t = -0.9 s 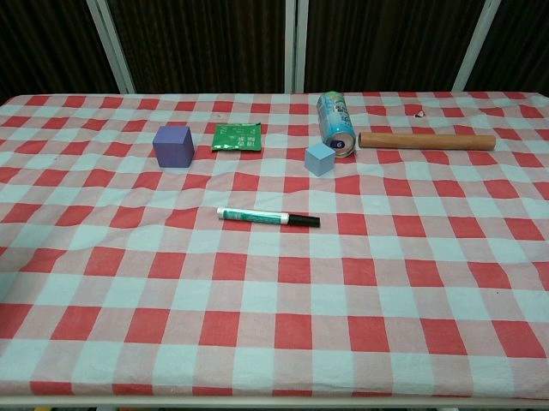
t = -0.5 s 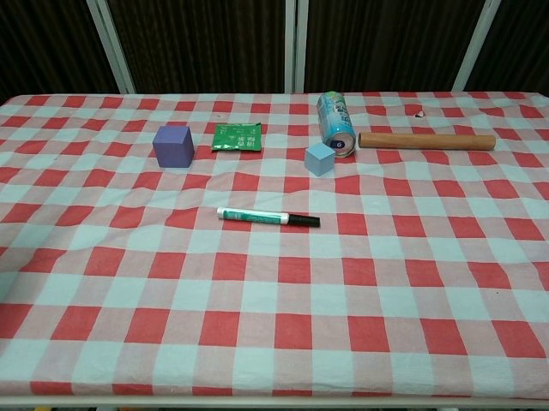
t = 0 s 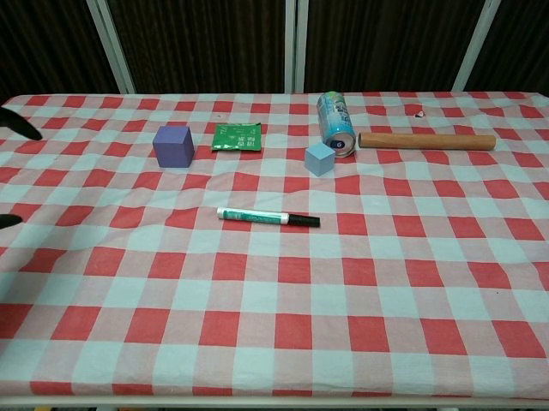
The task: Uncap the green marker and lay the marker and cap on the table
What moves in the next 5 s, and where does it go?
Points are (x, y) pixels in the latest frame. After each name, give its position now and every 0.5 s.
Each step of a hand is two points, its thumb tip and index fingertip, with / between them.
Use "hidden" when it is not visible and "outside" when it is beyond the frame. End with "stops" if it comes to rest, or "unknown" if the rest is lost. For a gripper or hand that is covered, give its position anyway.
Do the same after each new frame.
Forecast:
green and white marker: (258, 217) (258, 217) (258, 217) (258, 217) (258, 217) (263, 213) (283, 194) (313, 168) (334, 148) (336, 142) (332, 141)
black marker cap: (305, 221) (305, 221) (305, 221) (305, 221) (305, 220) (309, 213) (330, 189) (366, 163) (389, 144) (391, 137) (387, 136)
left robot hand: (21, 219)/(40, 138) (181, 185)/(198, 128) (224, 211)/(234, 177) (239, 220)/(248, 199) (238, 221)/(244, 203) (241, 219)/(244, 205) (260, 203)/(262, 188) (289, 179)/(291, 163) (308, 159)/(310, 143) (310, 152)/(311, 136) (306, 151)/(308, 135)
right robot hand: outside outside outside outside outside outside outside (475, 131)/(452, 85) (425, 141)/(409, 99) (387, 148)/(379, 115) (381, 150)/(380, 128)

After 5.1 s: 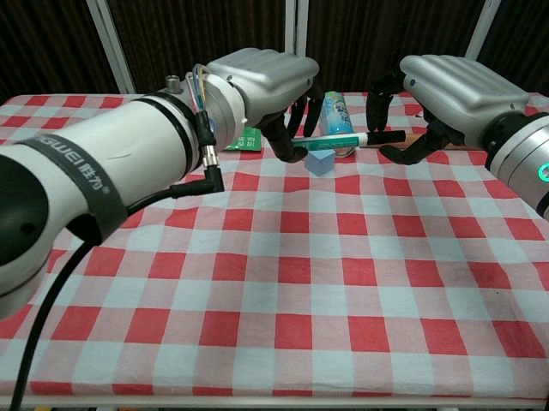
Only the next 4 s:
green and white marker: (331, 141) (329, 144) (317, 138) (278, 160) (256, 191) (250, 197) (238, 209) stops
black marker cap: (386, 137) (384, 138) (395, 133) (414, 162) (422, 196) (461, 222) stops
left robot hand: (305, 152)/(307, 135) (305, 154)/(306, 138) (290, 149)/(292, 133) (253, 172)/(255, 156) (233, 201)/(235, 186) (227, 208)/(231, 191) (206, 209)/(216, 179) (164, 157)/(172, 116) outside
right robot hand: (381, 150)/(381, 130) (380, 146)/(383, 136) (391, 141)/(406, 134) (412, 168)/(423, 159) (419, 192)/(417, 172) (449, 194)/(430, 138) (525, 176)/(513, 107) outside outside

